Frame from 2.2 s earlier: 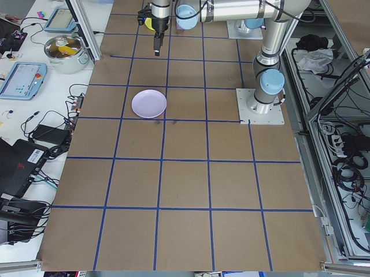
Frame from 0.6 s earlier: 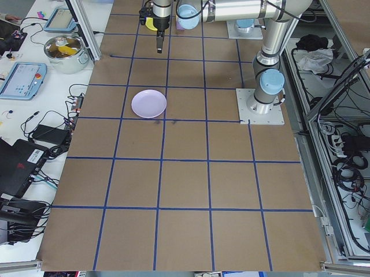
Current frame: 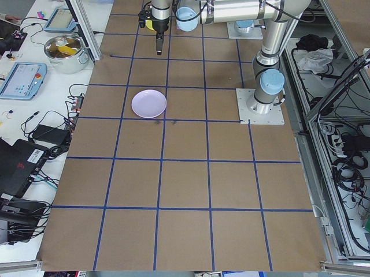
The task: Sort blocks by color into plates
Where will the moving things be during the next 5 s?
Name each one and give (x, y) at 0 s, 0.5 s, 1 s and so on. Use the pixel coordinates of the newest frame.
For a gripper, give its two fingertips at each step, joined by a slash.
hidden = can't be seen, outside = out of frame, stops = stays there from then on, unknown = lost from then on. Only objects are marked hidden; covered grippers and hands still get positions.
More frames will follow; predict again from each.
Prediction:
purple block: (181, 24) (181, 24) (181, 24) (181, 24) (181, 24) (181, 24) (181, 24) (181, 24) (181, 24) (181, 23) (181, 32)
right gripper: outside outside outside outside outside outside outside outside (183, 25)/(179, 23) (183, 24)/(179, 22) (184, 34)/(180, 30)

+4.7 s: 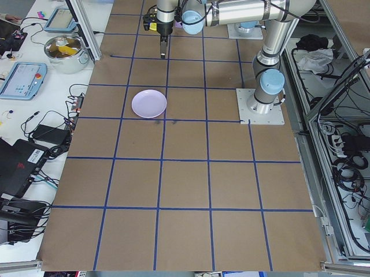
purple block: (180, 23) (181, 37) (182, 51) (183, 62) (182, 63) (181, 65) (181, 65) (181, 65) (181, 65) (181, 65) (178, 64)
left gripper: (163, 58)/(163, 54) (162, 61)/(162, 57) (160, 63)/(160, 59) (160, 64)/(161, 60) (163, 60)/(164, 56) (167, 56)/(167, 52) (171, 57)/(171, 53) (176, 61)/(175, 57) (180, 64)/(179, 60) stops
right gripper: (183, 24)/(179, 21) (184, 39)/(180, 35) (186, 54)/(182, 49) (187, 65)/(183, 58) outside outside outside outside outside outside outside

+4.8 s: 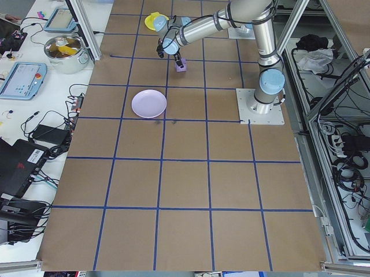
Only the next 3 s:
purple block: (181, 65) (174, 63) (166, 65) (158, 79) (149, 93) (146, 97) (145, 98)
left gripper: (182, 68)/(180, 63) (175, 65)/(173, 60) (167, 67)/(166, 62) (157, 82)/(157, 77) (148, 96)/(149, 91) (145, 97)/(147, 93) (144, 95)/(146, 92)

